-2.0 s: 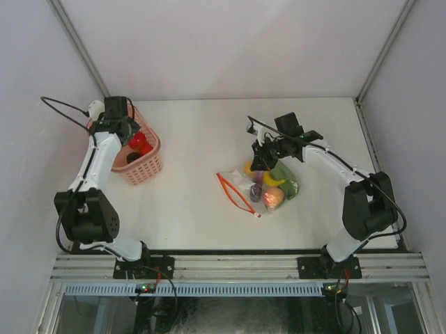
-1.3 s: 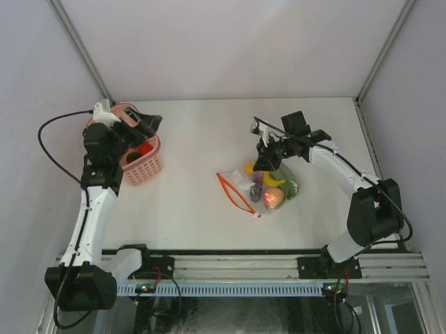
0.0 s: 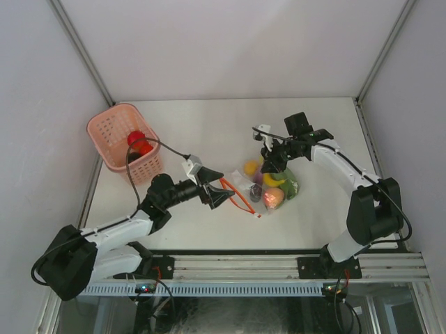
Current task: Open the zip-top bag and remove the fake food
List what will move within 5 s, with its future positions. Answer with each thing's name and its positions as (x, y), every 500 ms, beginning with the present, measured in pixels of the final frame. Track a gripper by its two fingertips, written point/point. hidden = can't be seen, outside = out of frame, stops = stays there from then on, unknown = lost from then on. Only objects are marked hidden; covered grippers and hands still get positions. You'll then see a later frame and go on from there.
purple toy eggplant: (256, 186) (256, 186) (254, 186) (252, 187) (249, 187) (248, 187) (245, 189) (236, 191) (225, 197) (212, 199) (196, 193)
robot's left gripper: (224, 175)/(234, 191) (233, 197)/(236, 199) (238, 196)/(240, 197) (242, 190)/(247, 192) (246, 191)/(254, 192) (249, 189)/(255, 190) (243, 191)/(249, 192) (234, 194)/(240, 193) (222, 201)/(229, 200) (209, 204)/(217, 204) (191, 211)/(200, 211)
robot's right gripper: (261, 171)/(262, 170) (264, 176)/(265, 174) (261, 179)/(262, 178) (260, 181)/(261, 180) (257, 183)/(257, 182) (257, 184)/(258, 183) (259, 182)/(260, 181) stops

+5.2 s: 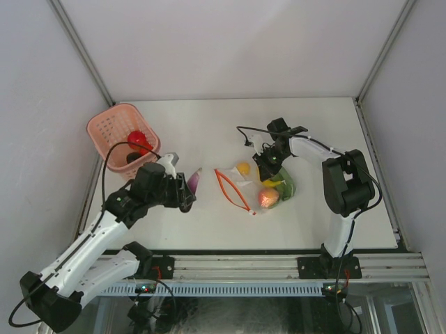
purple toy eggplant: (190, 191) (171, 163) (144, 136) (132, 126) (122, 124) (120, 132) (121, 140) (120, 150) stops
robot's left gripper: (185, 197)/(194, 198) (166, 168)/(175, 165) (144, 142)/(147, 133) (136, 132)/(133, 122) (124, 125)/(119, 115) (124, 133)/(119, 124) (124, 134)/(112, 113) (121, 128)/(110, 105) (121, 119)/(111, 95) (130, 114)/(126, 90) (121, 116)/(129, 97)
robot's right gripper: (261, 180)/(262, 180) (261, 180)/(262, 180) (261, 180)/(262, 180) (261, 178)/(261, 178) (261, 176)/(261, 176) (261, 176)/(261, 176) (261, 176)/(262, 175) (261, 175)/(262, 174) (261, 174)/(261, 173) (263, 171)/(263, 171) (263, 170)/(264, 169)

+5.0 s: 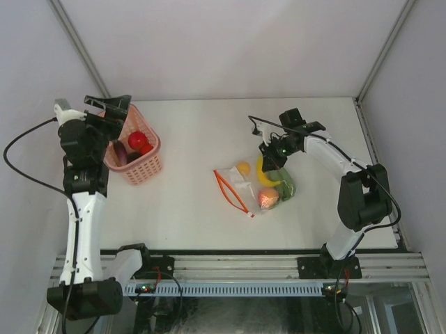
robot's left gripper: (121, 116)/(128, 97) (126, 115)/(146, 110) (166, 127)/(190, 138) (167, 132)/(191, 145) (187, 138)/(206, 151) (206, 153)/(222, 168) (208, 173)/(223, 185) (212, 182)/(220, 186) (218, 188)/(224, 190) (223, 184)/(226, 185) (226, 185)/(230, 186)
robot's right gripper: (263, 170)/(264, 169) (265, 169)/(265, 169) (266, 168)/(267, 168) (267, 166)/(267, 166) (266, 166)/(267, 165) (266, 165)/(266, 164) (265, 165)/(266, 164) (265, 165)/(265, 164) (258, 163)/(259, 163) (245, 159)/(245, 158) (246, 160)/(246, 160)

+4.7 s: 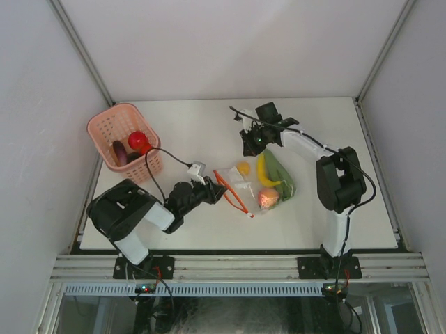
yellow toy lemon: (242, 168) (242, 171) (241, 173) (238, 175) (234, 176) (231, 180) (228, 189) (222, 195) (209, 189) (184, 165) hidden
robot's left gripper: (223, 185)/(227, 186) (227, 184)/(231, 185) (226, 180)/(238, 182) (228, 177)/(244, 179) (230, 175)/(246, 177) (229, 178)/(241, 180) (227, 187)/(237, 188) (220, 196)/(230, 196) (209, 184)/(218, 183) (181, 149)/(191, 147) (150, 144)/(166, 143)
robot's right gripper: (244, 155)/(244, 155) (246, 161)/(246, 161) (244, 166)/(244, 166) (242, 170)/(242, 170) (239, 173)/(239, 173) (242, 172)/(242, 172) (250, 167)/(250, 167) (251, 150)/(251, 150) (261, 151)/(261, 151) (261, 156)/(261, 156) (263, 155)/(263, 155)

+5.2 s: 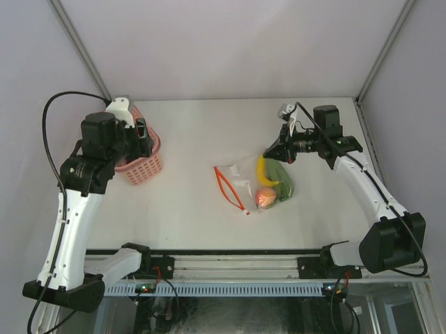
yellow toy lemon: hidden hidden (125, 141) (123, 142) (126, 151) (129, 154) stops
orange-pink toy peach: (266, 197) (266, 197) (266, 197) (266, 197) (266, 197) (266, 197) (266, 197) (266, 197) (265, 198) (260, 196) (256, 190)
robot's left gripper: (134, 141)/(152, 141) (118, 140)/(136, 142) (114, 139)/(131, 137) (110, 139)/(125, 136) (106, 142)/(127, 137) (109, 138)/(131, 129) (162, 124)/(180, 120) (191, 148)/(197, 158) (211, 180)/(214, 182) (220, 197)/(223, 198) (221, 187)/(225, 190)
robot's right gripper: (264, 155)/(264, 155) (264, 155)/(264, 155) (263, 156)/(263, 156) (264, 156)/(264, 156) (264, 156)/(265, 156) (268, 154)/(268, 153) (275, 150)/(279, 142) (274, 185)/(272, 158) (277, 199)/(270, 183) (271, 195)/(269, 191) (268, 189)/(268, 189)

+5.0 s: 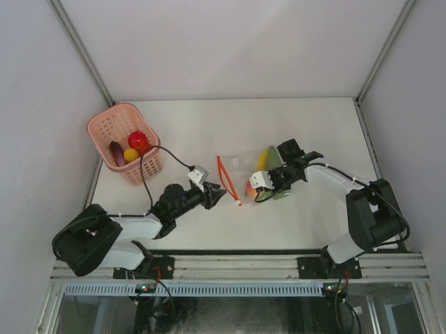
clear zip-top bag with orange zipper: (255, 177) (255, 177) (254, 180) (253, 180) (252, 179) (252, 183) stops
orange-pink toy peach: (256, 190) (253, 190) (251, 197) (246, 198) (247, 193) (243, 195) (241, 197) (238, 196) (232, 191) (226, 189) (217, 189)
yellow toy banana: (263, 170) (263, 171) (259, 175) stops
green toy leafy vegetable: (277, 175) (275, 176) (272, 177) (270, 178) (270, 177) (270, 180) (271, 182) (271, 183) (271, 181) stops
robot's left gripper: (221, 186)/(226, 190) (227, 187)/(232, 191) (241, 185)/(249, 201) (239, 184)/(250, 203) (239, 186)/(247, 198) (236, 189)/(244, 203) (233, 186)/(244, 204) (239, 188)/(249, 204) (234, 186)/(242, 197) (223, 185)/(232, 192) (213, 189)/(223, 193)
robot's right gripper: (268, 189)/(268, 189) (267, 191)/(267, 191) (265, 198)/(263, 194) (259, 196)/(259, 196) (259, 197)/(255, 185) (256, 197)/(254, 193) (255, 201)/(255, 201) (255, 202)/(255, 201) (256, 197)/(256, 197) (259, 195)/(259, 195) (261, 199)/(257, 187)

